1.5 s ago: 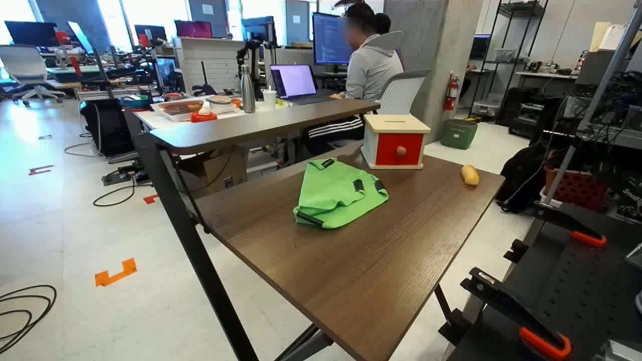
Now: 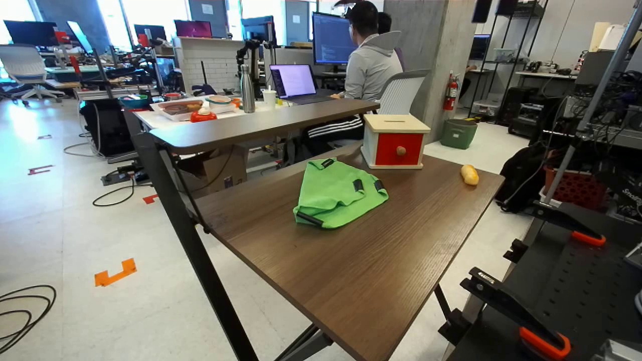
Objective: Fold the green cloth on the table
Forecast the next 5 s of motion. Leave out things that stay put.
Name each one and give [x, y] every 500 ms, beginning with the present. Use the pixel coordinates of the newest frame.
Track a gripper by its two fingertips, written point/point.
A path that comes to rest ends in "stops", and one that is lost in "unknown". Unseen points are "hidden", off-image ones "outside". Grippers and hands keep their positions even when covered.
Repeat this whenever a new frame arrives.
gripper: [479, 24]/[504, 18] [428, 114]/[457, 118] [379, 149]/[398, 167] [357, 166]/[375, 192] [359, 169]/[379, 195] [365, 180]/[381, 206] [349, 184]/[353, 211] [352, 202]/[350, 232] [332, 204]/[323, 235] [316, 219]/[309, 237] [305, 231]/[304, 232]

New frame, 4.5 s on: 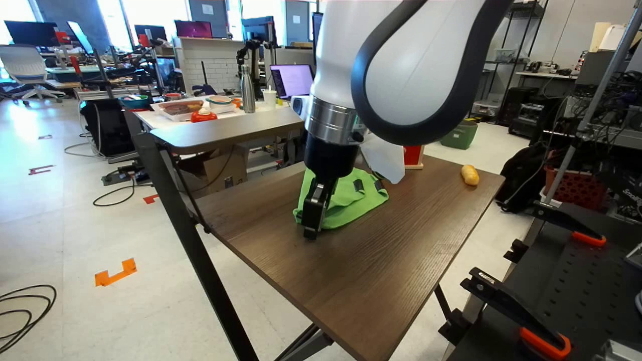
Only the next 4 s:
green cloth: [338, 195] [332, 202] [317, 222] [305, 220] [308, 200] [325, 193] [330, 201] stops
gripper: [317, 218]/[310, 237] [306, 230]/[305, 232] [284, 253]/[284, 254] [258, 246]/[257, 247] [295, 152]/[294, 153] [335, 151]/[335, 151] [338, 182]/[338, 182] [338, 184]/[336, 187] [334, 162]/[327, 174]

